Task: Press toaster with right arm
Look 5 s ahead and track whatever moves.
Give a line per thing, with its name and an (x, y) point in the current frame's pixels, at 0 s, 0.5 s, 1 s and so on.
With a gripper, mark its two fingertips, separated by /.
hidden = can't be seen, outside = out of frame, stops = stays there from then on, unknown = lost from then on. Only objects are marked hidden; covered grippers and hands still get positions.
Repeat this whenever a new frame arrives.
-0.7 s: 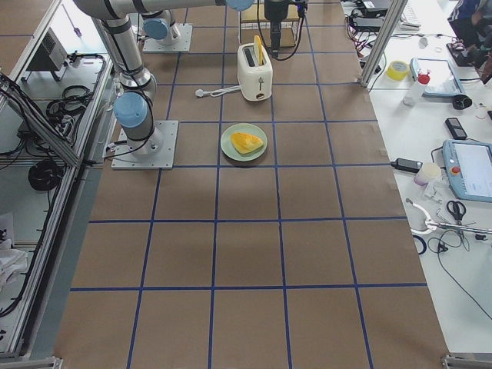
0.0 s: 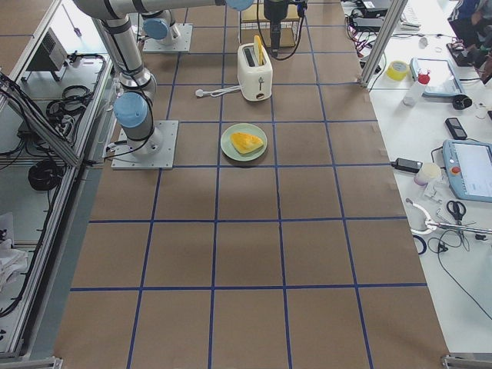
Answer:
black robot gripper: (275, 57)/(275, 55) (275, 57)/(275, 55) (274, 56)/(274, 55) (272, 54)/(272, 52) (269, 54)/(269, 52) (264, 70)/(264, 69) (261, 83)/(261, 81) (262, 86)/(262, 85) (262, 90)/(262, 88) (263, 93)/(263, 92) (264, 95)/(264, 93)

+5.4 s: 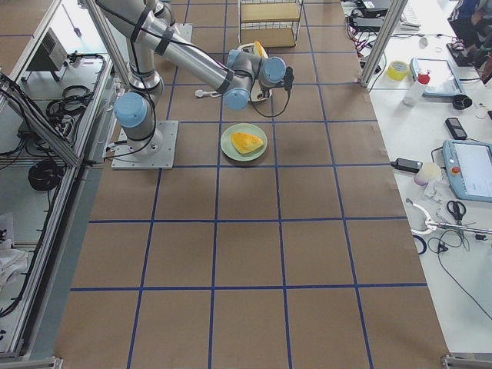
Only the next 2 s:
black robot gripper: (264, 96)/(264, 95) (268, 80)/(268, 79) (268, 71)/(268, 69) (268, 62)/(268, 60) (268, 56)/(268, 55)

